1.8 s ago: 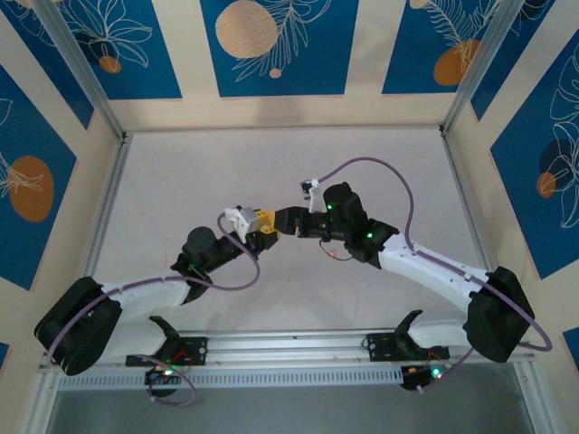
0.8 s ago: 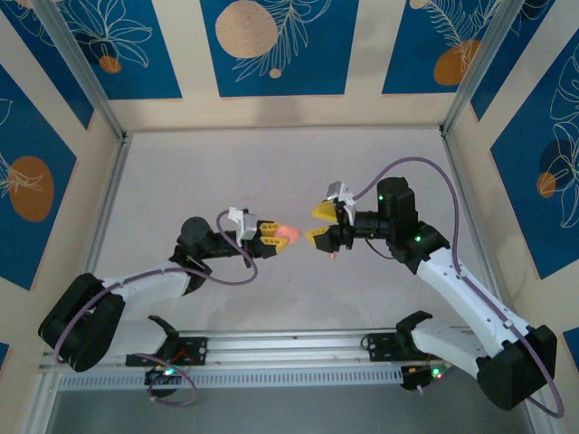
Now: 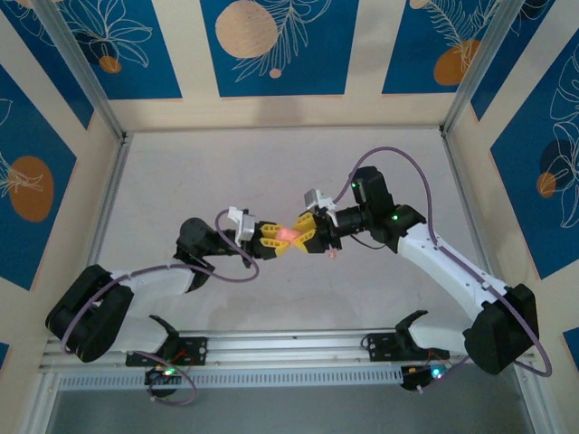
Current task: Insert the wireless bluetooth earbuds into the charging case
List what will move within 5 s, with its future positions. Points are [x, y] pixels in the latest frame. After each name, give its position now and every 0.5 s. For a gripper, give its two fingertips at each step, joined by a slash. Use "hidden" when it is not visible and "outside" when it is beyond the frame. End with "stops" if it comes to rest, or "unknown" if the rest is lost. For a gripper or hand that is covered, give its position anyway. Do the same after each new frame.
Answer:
pink charging case: [288, 236] [290, 238] [288, 244] [285, 246] [285, 243] [284, 239] [274, 231] [224, 212] [190, 201] [184, 201] [184, 202]
robot's left gripper: [288, 235]/[288, 241] [285, 229]/[286, 248] [281, 235]/[283, 254] [282, 244]/[283, 252] [283, 242]/[283, 250] [282, 241]/[283, 248] [278, 232]/[280, 238] [227, 204]/[232, 207] [187, 207]/[192, 207] stops
robot's right gripper: [293, 243]/[292, 232] [296, 241]/[296, 236] [293, 249]/[292, 243] [291, 249]/[290, 243] [291, 248]/[290, 242] [295, 235]/[296, 222] [302, 217]/[306, 204] [267, 221]/[276, 213] [234, 236]/[243, 227] [224, 245]/[233, 235] [223, 251]/[231, 242]

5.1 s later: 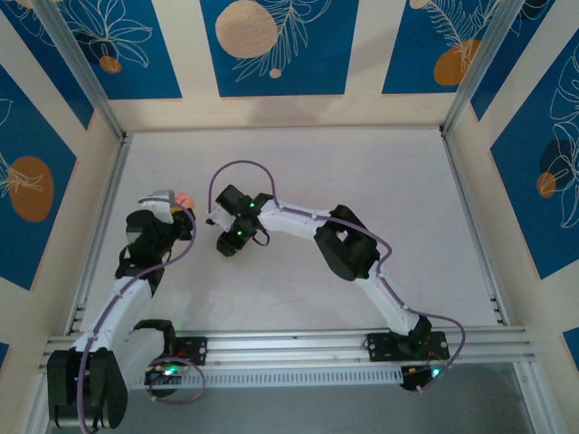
pink earbud: hidden hidden hidden [282, 261] [282, 261] [284, 264] [289, 267] stops
robot's right gripper: [224, 251]/[231, 242] [235, 250]/[238, 245] [275, 257]/[280, 252] [275, 245]/[284, 238] [264, 252]/[272, 246] [269, 262]/[277, 256] [280, 271]/[288, 264] [286, 264]/[295, 258] [284, 269]/[295, 260] [284, 272]/[293, 264] [286, 271]/[292, 265]

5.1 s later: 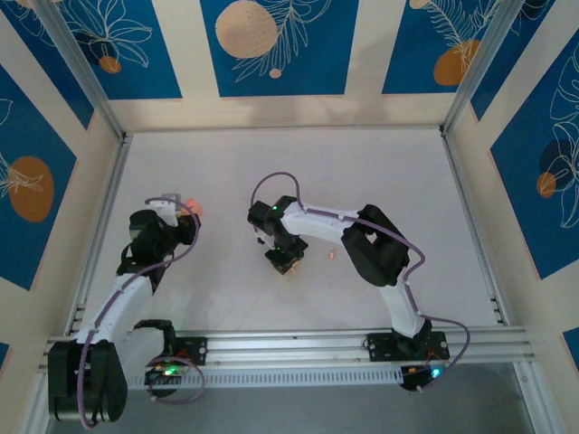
pink charging case: [193, 208] [193, 208] [194, 208] [217, 211] [255, 223] [272, 228] stops
robot's left gripper: [191, 214]/[196, 214] [192, 215]/[197, 214] [192, 214]/[197, 214] [221, 217]/[225, 219] [263, 231]/[266, 235] [273, 232]/[274, 236] stops
robot's right gripper: [286, 270]/[292, 265] [286, 271]/[293, 265] [287, 270]/[292, 265] [289, 247]/[294, 244] [287, 215]/[290, 212] [274, 223]/[276, 218] [268, 226]/[270, 221] [267, 229]/[268, 224] [265, 231]/[266, 227] stops

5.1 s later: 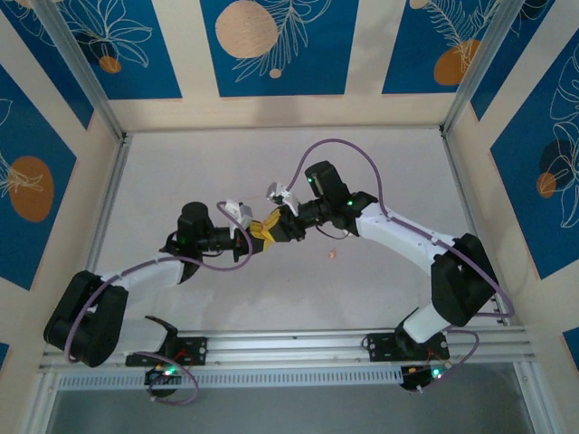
pink charging case: [271, 231] [271, 231] [271, 230] [270, 223] [265, 218] [262, 217] stops
pink earbud: hidden hidden hidden [305, 294] [337, 305] [350, 310] [350, 310] [350, 311] [344, 302] stops
robot's left gripper: [272, 233]/[273, 237] [272, 233]/[273, 238] [271, 232]/[273, 237] [270, 227]/[272, 232] [263, 219]/[266, 224] [260, 221]/[263, 226] stops
robot's right gripper: [263, 234]/[264, 229] [264, 237]/[265, 229] [264, 237]/[266, 227] [264, 231]/[267, 221] [284, 228]/[293, 222] [339, 294]/[356, 295] [343, 306]/[362, 309] [338, 310]/[355, 312] [324, 302]/[340, 305] [327, 285]/[345, 289] [328, 298]/[347, 300]

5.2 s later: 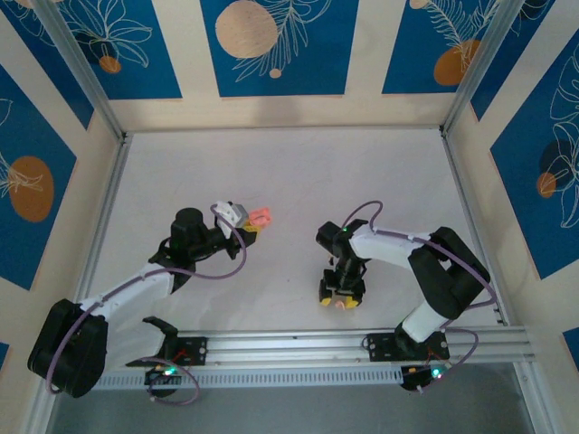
pink charging case: [260, 218] [260, 218] [259, 217] [262, 224] [266, 230] [270, 237] [274, 240] [275, 241] [274, 240] [273, 239] [272, 235]
robot's left gripper: [258, 223]/[261, 227] [257, 223]/[261, 228] [256, 222]/[260, 227] [256, 223]/[260, 227] [257, 224]/[260, 228] [268, 240]/[270, 245] [273, 244]/[274, 249] [274, 245]/[275, 250] [274, 242]/[275, 248] stops
robot's right gripper: [328, 304]/[346, 305] [328, 295]/[345, 296] [331, 300]/[345, 300] [334, 304]/[344, 303] [335, 299]/[342, 299] [312, 256]/[317, 255] [296, 236]/[300, 232] [271, 240]/[273, 235] [269, 242]/[271, 237] [266, 244]/[268, 239] [264, 248]/[270, 234]

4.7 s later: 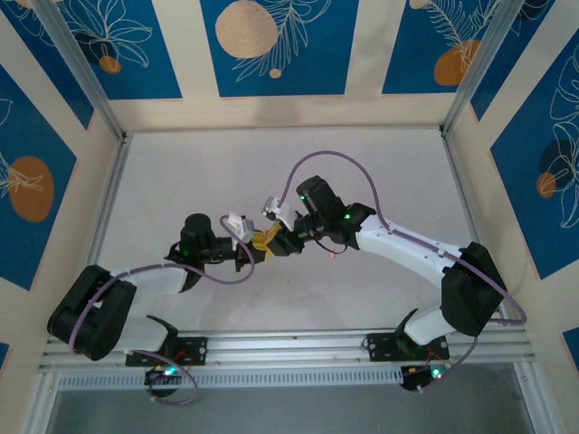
pink charging case: [273, 239] [272, 233] [270, 228] [270, 228] hidden [269, 229] stops
robot's left gripper: [274, 242]/[275, 248] [272, 237]/[273, 243] [268, 231]/[270, 237] stops
robot's right gripper: [265, 246]/[268, 238] [267, 241]/[274, 227] [273, 237]/[282, 231] [266, 235]/[273, 232] [260, 234]/[266, 231] [266, 234]/[270, 233] [268, 231]/[275, 228] [264, 234]/[272, 231] [265, 238]/[272, 235] [268, 235]/[275, 232] [267, 232]/[275, 229]

